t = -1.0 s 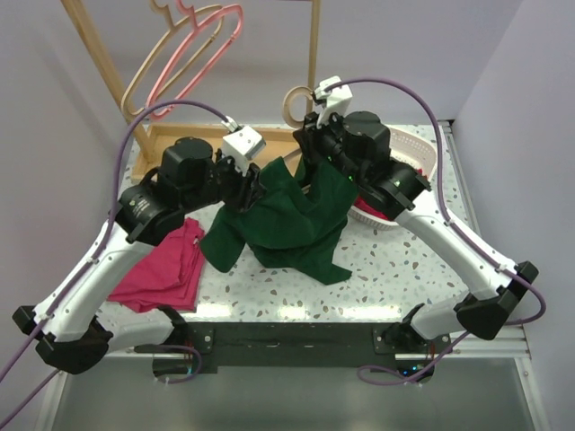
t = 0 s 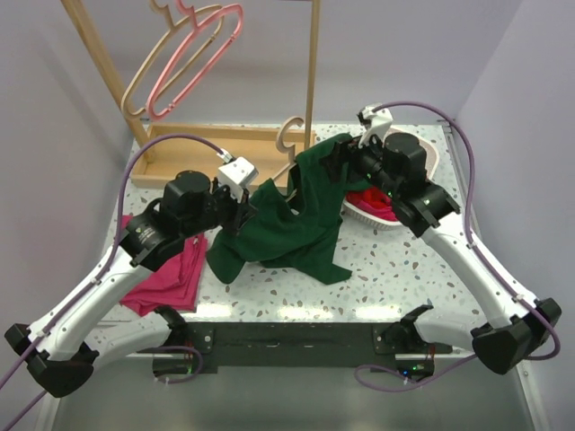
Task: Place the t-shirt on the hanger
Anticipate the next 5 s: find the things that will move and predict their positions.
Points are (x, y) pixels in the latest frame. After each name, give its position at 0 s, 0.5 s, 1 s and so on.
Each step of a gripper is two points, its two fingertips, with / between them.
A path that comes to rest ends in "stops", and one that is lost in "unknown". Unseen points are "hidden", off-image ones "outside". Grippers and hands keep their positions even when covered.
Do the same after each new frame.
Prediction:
green t-shirt: (286, 215) (279, 205) (272, 194) (264, 184) (242, 192) (233, 192) (250, 176) (259, 144) (262, 130) (266, 130) (268, 131)
beige hanger: (293, 174) (280, 157) (267, 140) (254, 124) (231, 133) (222, 132) (246, 104) (255, 60) (262, 41) (270, 42) (274, 43)
robot's left gripper: (255, 208)/(256, 209) (249, 206)/(250, 207) (234, 195)/(235, 195) (211, 161)/(212, 162) (184, 164)/(186, 165) (187, 183)/(189, 184) (226, 149)/(227, 149) (228, 101)/(230, 101) (241, 84)/(243, 85) (251, 84)/(252, 84) (253, 83)/(255, 84)
robot's right gripper: (321, 159)/(345, 151) (319, 154)/(332, 152) (345, 113)/(345, 113) (330, 94)/(331, 94) (313, 149)/(328, 147) (306, 185)/(323, 180) (301, 183)/(319, 178) (306, 182)/(325, 176) (308, 180)/(326, 174) stops

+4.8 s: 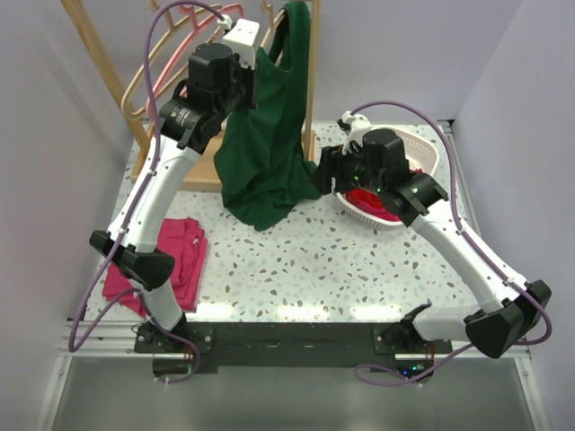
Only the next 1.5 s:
beige hanger: (273, 42) (276, 45) (275, 53) (274, 55)
robot's left gripper: (253, 82)/(254, 83) (250, 78)/(264, 82) (230, 67)/(269, 81) (302, 161)/(331, 182)
robot's right gripper: (310, 179)/(329, 173) (312, 178)/(331, 171) (317, 176)/(345, 168) (347, 197)/(381, 195)

